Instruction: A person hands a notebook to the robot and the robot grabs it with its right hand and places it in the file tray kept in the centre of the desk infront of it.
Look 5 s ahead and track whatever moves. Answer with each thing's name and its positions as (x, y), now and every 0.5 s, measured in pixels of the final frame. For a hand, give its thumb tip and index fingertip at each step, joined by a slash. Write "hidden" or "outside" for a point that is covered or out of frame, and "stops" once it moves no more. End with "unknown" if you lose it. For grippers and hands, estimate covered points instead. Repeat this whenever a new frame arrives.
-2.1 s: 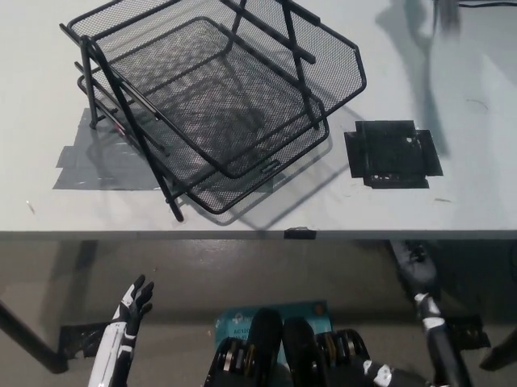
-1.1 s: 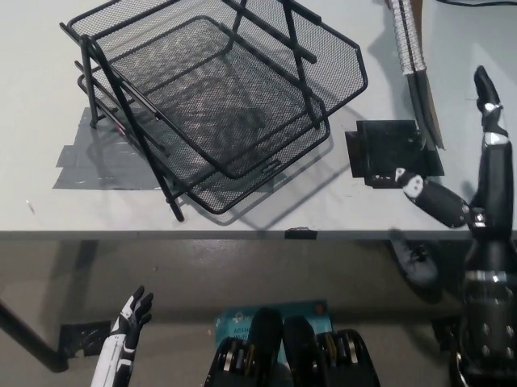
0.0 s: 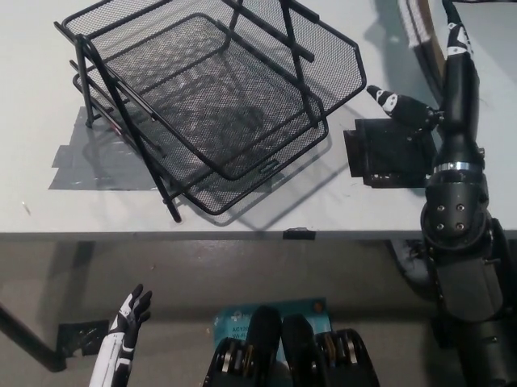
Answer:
brown spiral notebook: (421, 26) (405, 44) (401, 44) (396, 32) (412, 18) hidden hidden (428, 6) (320, 31) (249, 75) (251, 82)
left robot hand: (149, 314)/(141, 285) (149, 310)/(141, 281) (147, 309)/(139, 279) (146, 305)/(138, 276) (141, 303)/(133, 274) (143, 313)/(130, 279) (142, 313)/(129, 281) (138, 309)/(128, 279) stops
right robot hand: (368, 88)/(444, 0) (365, 98)/(435, 9) (393, 82)/(435, 26) (399, 70)/(419, 50) (407, 42)/(438, 24) (483, 15)/(501, 4) outside (416, 27)/(440, 2) (338, 63)/(346, 31) (297, 100)/(290, 90) (295, 111)/(291, 104)
human hand: outside outside outside (387, 5)/(373, 21) (368, 8)/(375, 44) outside outside outside outside outside outside

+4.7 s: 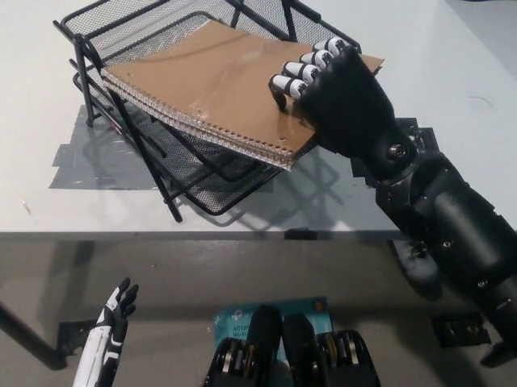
brown spiral notebook: (243, 87) (256, 78) (285, 45) (276, 44) (250, 46) (232, 56) (238, 59) (244, 58) (250, 58) (249, 69) (262, 87)
black mesh file tray: (214, 85) (214, 85) (214, 85) (211, 81) (205, 77) (202, 75) (206, 75) (211, 74) (212, 75) (212, 77) (218, 84)
left robot hand: (136, 307)/(128, 278) (135, 306)/(128, 277) (139, 306)/(131, 276) (144, 308)/(134, 276) (147, 306)/(136, 273) (147, 305)/(138, 273) (148, 307)/(139, 275) (150, 309)/(139, 276) (150, 310)/(139, 277) (150, 309)/(139, 273) (152, 301)/(140, 266)
right robot hand: (287, 115)/(283, 110) (301, 109)/(296, 100) (326, 73)/(321, 57) (313, 74)/(310, 57) (281, 78)/(280, 61) (258, 93)/(243, 48) (263, 102)/(240, 12) (274, 115)/(256, 20) (283, 126)/(259, 37) (304, 131)/(271, 58) (328, 164)/(283, 76)

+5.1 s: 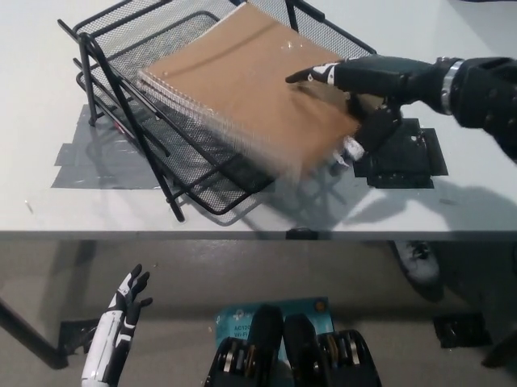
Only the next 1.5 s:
right robot hand: (333, 170)/(286, 80) (350, 168)/(292, 85) (386, 202)/(312, 118) (428, 334)/(322, 228)

